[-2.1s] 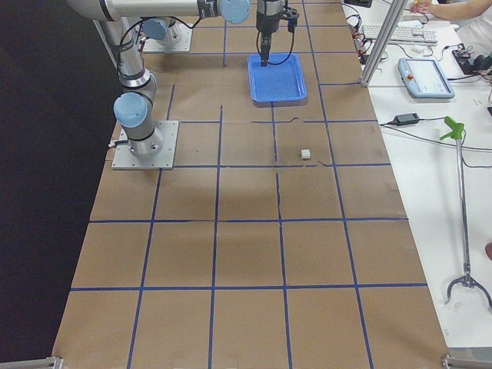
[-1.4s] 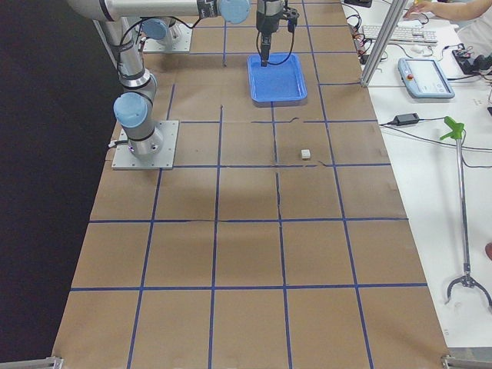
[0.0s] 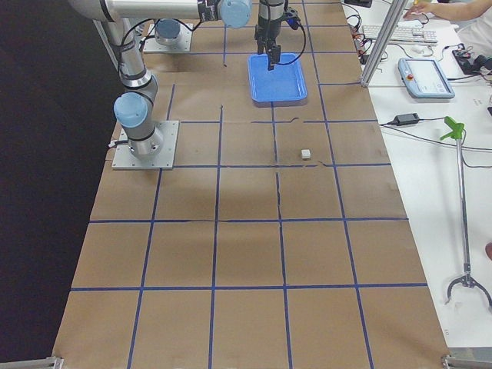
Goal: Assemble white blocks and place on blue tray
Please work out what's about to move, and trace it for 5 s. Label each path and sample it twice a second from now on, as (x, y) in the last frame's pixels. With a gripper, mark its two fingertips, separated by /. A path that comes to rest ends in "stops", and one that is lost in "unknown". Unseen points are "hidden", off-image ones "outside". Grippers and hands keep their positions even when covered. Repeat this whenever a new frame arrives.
white block: hidden hidden hidden hidden (276, 27) (278, 35) (279, 44) (274, 57) (273, 67) (272, 75) (272, 75)
robot's left gripper: outside/(280, 6) (279, 11)/(282, 19) (277, 21)/(280, 30) (275, 24)/(277, 32) (276, 27)/(277, 30) (281, 31)/(280, 35) (282, 46)/(277, 49) (276, 61)/(270, 62) (273, 71)/(267, 71) (276, 74)/(267, 75) (278, 64)/(262, 66)
robot's right gripper: (260, 57)/(272, 71) (261, 75)/(282, 85) (274, 95)/(298, 97) (290, 113)/(313, 113) (293, 136)/(315, 136) (290, 152)/(310, 152) (291, 156)/(311, 156) (295, 153)/(312, 153) (298, 153)/(311, 152) (303, 153)/(310, 153) (305, 144)/(313, 144)

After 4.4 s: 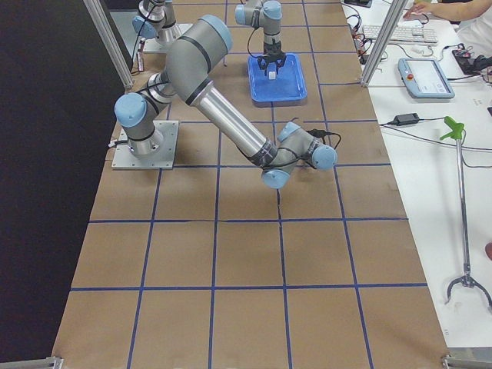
robot's left gripper: (275, 74)/(268, 75) (279, 66)/(263, 68) (270, 33)/(253, 37) (258, 4)/(243, 9) outside/(247, 1) outside stops
robot's right gripper: (302, 153)/(310, 153) (305, 147)/(313, 146) (300, 119)/(309, 118) (289, 91)/(297, 91) (284, 75)/(291, 75) (276, 73)/(283, 73) (275, 79)/(281, 79) (270, 79)/(277, 79) stops

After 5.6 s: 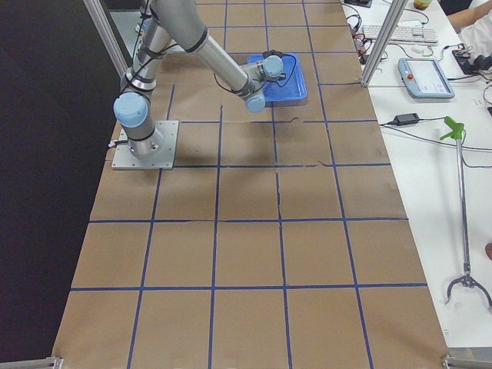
robot's right gripper: (267, 79)/(274, 79) (268, 79)/(274, 79) (268, 79)/(275, 79) (268, 79)/(275, 79) (268, 79)/(275, 79) (268, 79)/(276, 79) (267, 79)/(277, 79) (266, 77)/(283, 79) (270, 76)/(287, 80) (273, 74)/(290, 81) (274, 68)/(289, 79)

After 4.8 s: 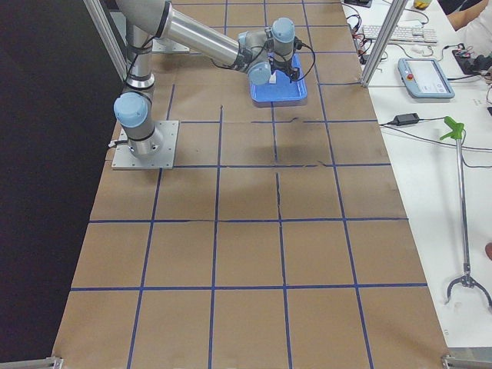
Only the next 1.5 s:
robot's right gripper: (275, 71)/(291, 80) (270, 65)/(281, 79) (262, 52)/(265, 68) (260, 45)/(261, 60)

